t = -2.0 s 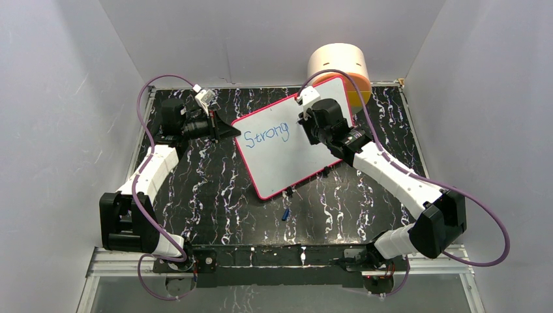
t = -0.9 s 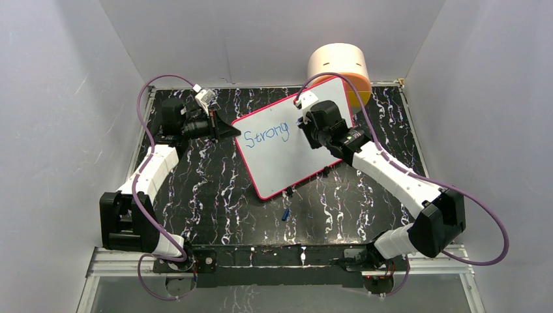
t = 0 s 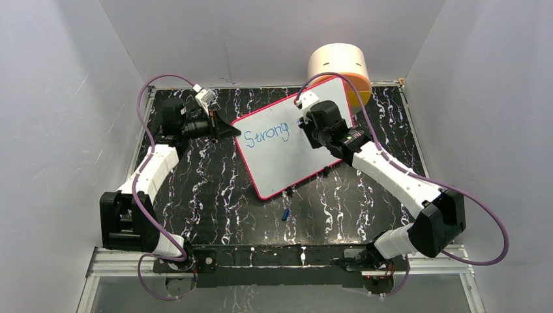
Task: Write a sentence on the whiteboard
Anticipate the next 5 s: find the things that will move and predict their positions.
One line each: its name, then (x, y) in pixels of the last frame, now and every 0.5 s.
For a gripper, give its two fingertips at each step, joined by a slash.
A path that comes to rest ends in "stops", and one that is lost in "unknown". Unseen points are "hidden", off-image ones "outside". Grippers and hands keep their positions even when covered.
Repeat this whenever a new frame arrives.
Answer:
robot's right gripper: (310, 134)/(312, 133) (311, 133)/(313, 132) (313, 130)/(315, 129) (313, 125)/(315, 124) (310, 123)/(312, 122) (310, 123)/(312, 122) (311, 127)/(313, 126) (313, 135)/(315, 133) (313, 136)/(315, 135) (313, 133)/(315, 132) (311, 127)/(313, 126)

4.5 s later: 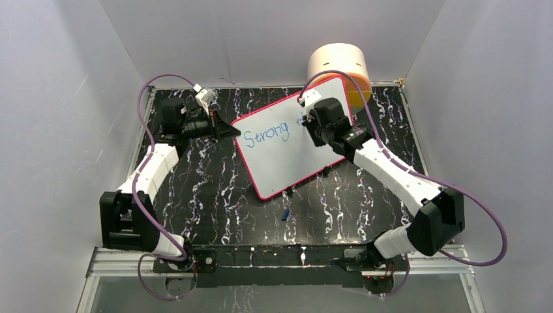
white marker pen: (304, 119) (305, 114) (307, 112) (307, 114) (308, 115) (309, 115) (312, 112) (313, 110) (312, 109) (311, 111) (312, 114)
robot's right gripper: (313, 133)/(315, 132) (311, 127)/(313, 126) (315, 125)/(317, 124) (315, 130)/(317, 129) (316, 133)/(318, 132) (320, 130)/(322, 129) (321, 126)/(324, 125) (319, 125)/(321, 124) (317, 123)/(319, 122) (318, 127)/(320, 126) (319, 132)/(321, 131)

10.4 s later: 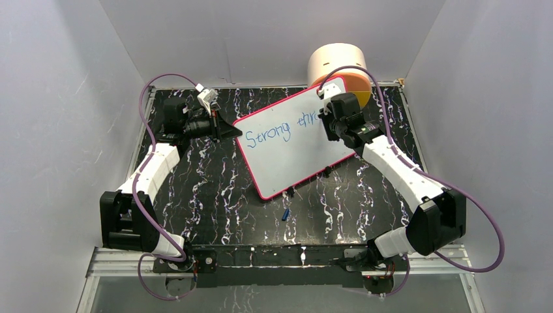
white marker pen: (321, 111) (321, 112) (320, 110) (319, 108) (320, 107) (320, 109) (323, 111) (326, 113) (328, 123) (318, 128) (306, 130)
robot's left gripper: (242, 133)/(242, 133) (242, 133)/(242, 133) (242, 133)/(242, 133) (242, 133)/(242, 133) (242, 133)/(242, 133) (242, 133)/(242, 133) (242, 133)/(242, 133) (242, 133)/(242, 133) (233, 128)/(242, 131) (220, 126)/(234, 124) (255, 136)/(267, 133)
robot's right gripper: (327, 129)/(329, 128) (326, 131)/(328, 130) (323, 129)/(325, 128) (323, 126)/(325, 125) (325, 124)/(327, 124) (326, 125)/(328, 125) (327, 131)/(329, 130) (331, 127)/(333, 126) (330, 131)/(333, 130) (319, 133)/(321, 132) (307, 137)/(309, 136)

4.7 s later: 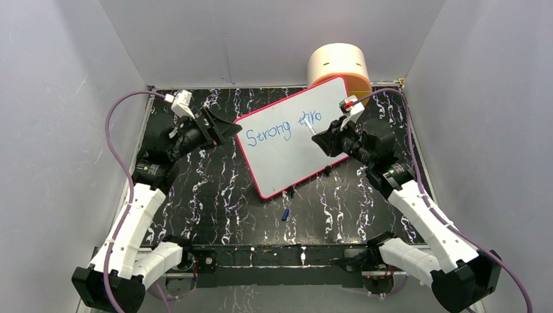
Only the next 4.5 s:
white marker pen: (311, 129) (302, 131) (295, 134) (293, 135) (289, 134) (287, 131) (286, 130) (286, 129) (286, 129) (292, 124)
robot's left gripper: (228, 130)/(241, 126) (268, 136)/(279, 133) (286, 135)/(294, 131) (295, 132)/(297, 131) (288, 130)/(289, 129) (285, 126)/(285, 125) (285, 125)/(285, 124) (286, 126)/(286, 125) (287, 126)/(287, 125) (278, 129)/(285, 123)
robot's right gripper: (313, 136)/(315, 135) (304, 138)/(306, 137) (297, 141)/(299, 140) (296, 141)/(298, 140) (292, 141)/(297, 138) (294, 140)/(300, 138) (295, 135)/(299, 134) (294, 135)/(298, 134) (296, 135)/(297, 134) (299, 130)/(300, 130)

